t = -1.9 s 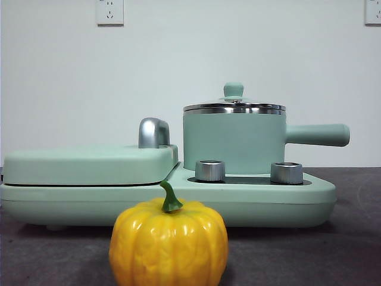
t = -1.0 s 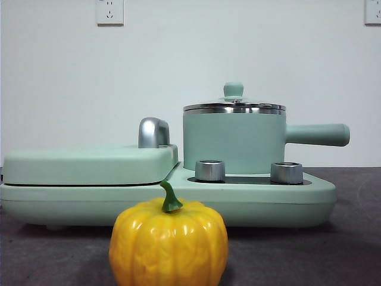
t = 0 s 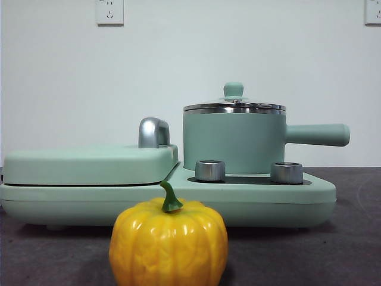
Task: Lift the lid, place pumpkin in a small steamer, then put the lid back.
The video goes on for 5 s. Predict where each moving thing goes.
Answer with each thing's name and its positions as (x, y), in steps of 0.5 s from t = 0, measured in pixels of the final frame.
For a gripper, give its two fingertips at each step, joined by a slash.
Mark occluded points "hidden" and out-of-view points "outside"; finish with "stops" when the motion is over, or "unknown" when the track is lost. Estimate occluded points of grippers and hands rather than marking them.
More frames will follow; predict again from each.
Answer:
left gripper: outside outside (44, 15)/(47, 11) (90, 30)/(95, 25) (104, 33)/(121, 28) (134, 28)/(153, 21) (198, 46)/(222, 37) (228, 72)/(252, 60) (225, 88)/(250, 81) (225, 96)/(246, 93) (228, 95)/(246, 93)
right gripper: outside outside outside (336, 17)/(325, 13) (338, 21)/(319, 17) stops

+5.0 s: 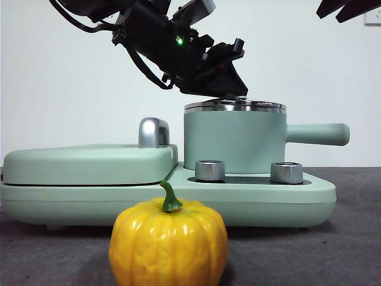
glass lid with green knob: (235, 99) (211, 71) (144, 59) (88, 51) (67, 45) stops
small yellow-orange pumpkin: (168, 244) (168, 244) (168, 244) (168, 244) (168, 244) (168, 244) (171, 243) (196, 205) (245, 92) (243, 84) (242, 79)
left gripper: (229, 95)/(246, 93) (205, 62)/(222, 58) (140, 47)/(159, 46) (90, 38)/(106, 37) (73, 32)/(88, 32) stops
right gripper: (338, 21)/(319, 17) (338, 21)/(319, 17) (331, 24)/(312, 18) (277, 40)/(263, 25) (211, 126)/(217, 112) (172, 199)/(192, 178) (159, 242)/(187, 217) (186, 208)/(224, 185) (229, 80)/(270, 76) (226, 76)/(265, 75) (223, 100)/(258, 100)

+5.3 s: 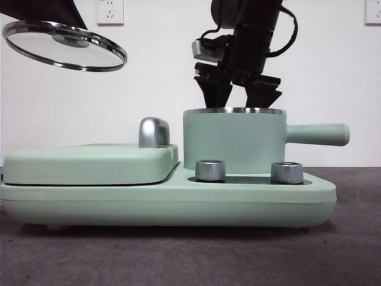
glass lid with green knob: (65, 44) (65, 44) (65, 44) (67, 44) (74, 42) (117, 43) (174, 56) (217, 77) (230, 90) (233, 97) (236, 100)
left gripper: (72, 30)/(87, 30) (72, 30)/(87, 30) (72, 30)/(87, 30) (72, 29)/(88, 29) (74, 27)/(94, 27) (113, 26)/(132, 25) (168, 43)/(187, 40) (210, 68)/(229, 64) (222, 83)/(241, 79) (225, 92)/(244, 88) (229, 95)/(247, 92)
right gripper: (221, 130)/(253, 131) (209, 139)/(243, 141) (202, 108)/(241, 112) (217, 25)/(255, 32) (256, 8)/(297, 16) (312, 29)/(353, 36) (355, 38)/(380, 46) outside outside outside outside

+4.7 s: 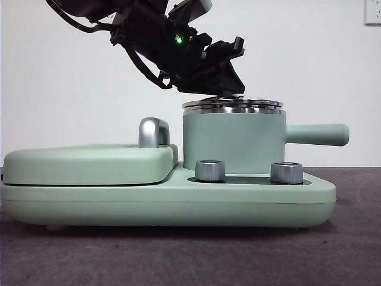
left gripper: (225, 94)/(244, 91) (230, 96)/(248, 92) (228, 96)/(247, 93) (227, 97)/(246, 93) (227, 97)/(246, 94) (224, 97)/(247, 93) (165, 61)/(191, 48) (87, 74)/(116, 56) (59, 73)/(72, 63) (58, 69)/(63, 63) outside
right gripper: outside outside outside outside outside outside (375, 23)/(380, 36) (306, 45)/(339, 60) (286, 55)/(306, 62) (288, 53)/(296, 57) (288, 52)/(296, 56)

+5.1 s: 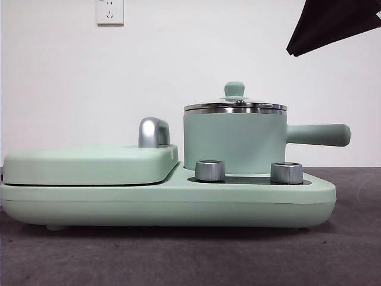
right gripper: (288, 52)/(296, 56) (288, 52)/(296, 56) (288, 52)/(295, 55) (288, 51)/(295, 55) (298, 54)/(306, 57) (330, 61)/(337, 65) outside outside outside outside outside

